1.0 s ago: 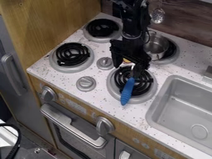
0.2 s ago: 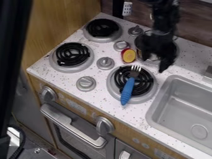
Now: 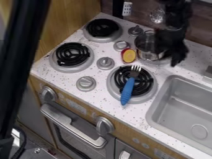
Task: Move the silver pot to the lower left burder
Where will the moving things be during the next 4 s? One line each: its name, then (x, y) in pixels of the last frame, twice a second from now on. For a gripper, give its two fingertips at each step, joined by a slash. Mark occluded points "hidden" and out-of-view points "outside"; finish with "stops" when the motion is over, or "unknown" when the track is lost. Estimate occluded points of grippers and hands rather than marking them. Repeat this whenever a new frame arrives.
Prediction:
silver pot: (151, 46) (151, 46) (151, 46) (154, 44) (153, 36) (103, 38) (72, 49) (70, 50) (70, 50)
black robot gripper: (158, 55)/(173, 66) (162, 47)/(175, 60) (155, 52)/(167, 65) (163, 54)/(165, 56) (161, 48)/(164, 50) (111, 50)/(114, 51) (83, 57)/(86, 59) (79, 58)/(84, 61) (75, 55)/(87, 62)

